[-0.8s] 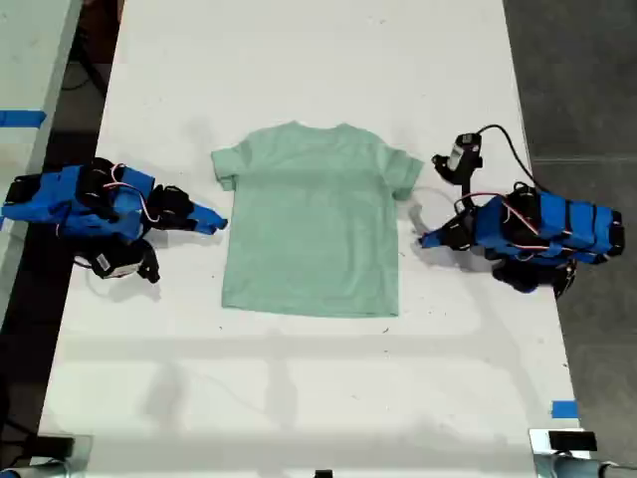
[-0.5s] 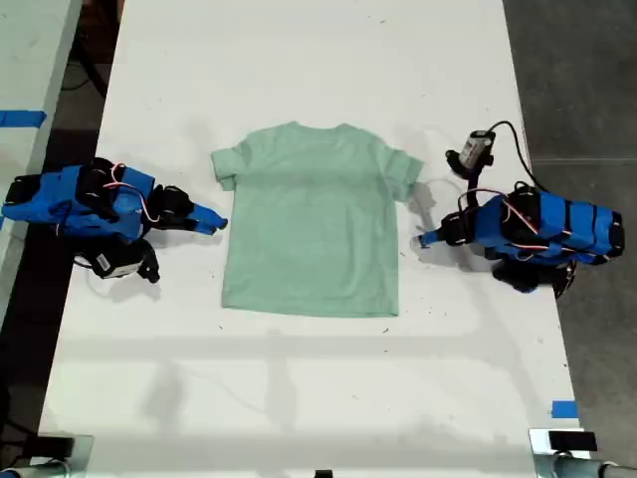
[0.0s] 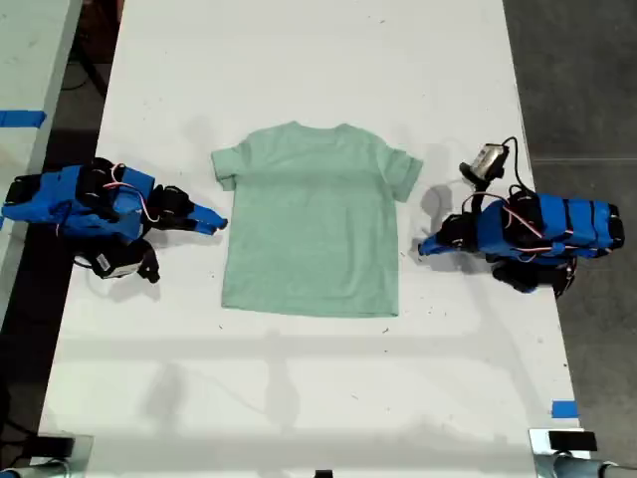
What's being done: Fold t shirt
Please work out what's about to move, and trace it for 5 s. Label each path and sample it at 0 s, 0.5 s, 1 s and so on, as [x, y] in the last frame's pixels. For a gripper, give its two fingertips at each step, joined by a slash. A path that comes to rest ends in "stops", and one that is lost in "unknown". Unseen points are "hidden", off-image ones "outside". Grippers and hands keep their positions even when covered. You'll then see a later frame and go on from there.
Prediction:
robot's right gripper: [427, 253]/[424, 252] [432, 218]/[419, 213] [432, 175]/[416, 168] [423, 161]/[410, 154] [425, 161]/[424, 160] [398, 139]/[397, 138] [337, 175]/[333, 175] [357, 168]/[339, 166] [434, 246]/[426, 244] [428, 248]/[426, 247] [428, 248]/[426, 247]

